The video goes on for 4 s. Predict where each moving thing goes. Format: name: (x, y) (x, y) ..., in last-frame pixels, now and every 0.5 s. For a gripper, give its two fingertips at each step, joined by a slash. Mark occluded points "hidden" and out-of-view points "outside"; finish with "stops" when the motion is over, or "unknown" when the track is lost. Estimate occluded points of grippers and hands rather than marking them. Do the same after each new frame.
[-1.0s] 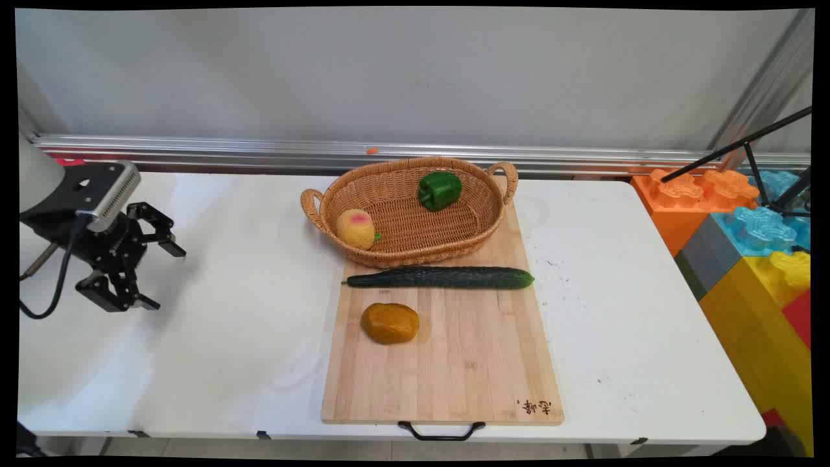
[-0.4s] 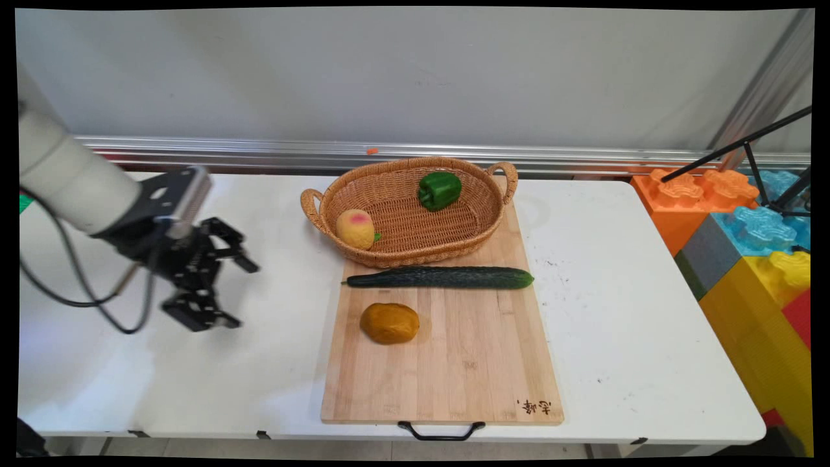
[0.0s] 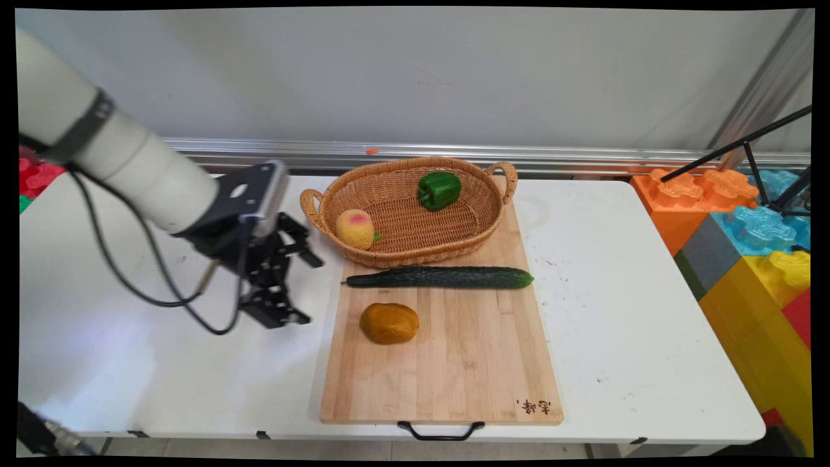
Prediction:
yellow-brown potato: (390, 323) (390, 323) (390, 323) (395, 324) (402, 304) (394, 222) (383, 154) (385, 181) (397, 201)
black robot gripper: (322, 263)/(310, 320) (357, 274)/(350, 329) (382, 292)/(376, 343) (395, 305)/(397, 346) (401, 286)/(406, 327) (389, 208)/(399, 244) (374, 141)/(391, 173) (380, 170)/(394, 198) (392, 191)/(403, 217)

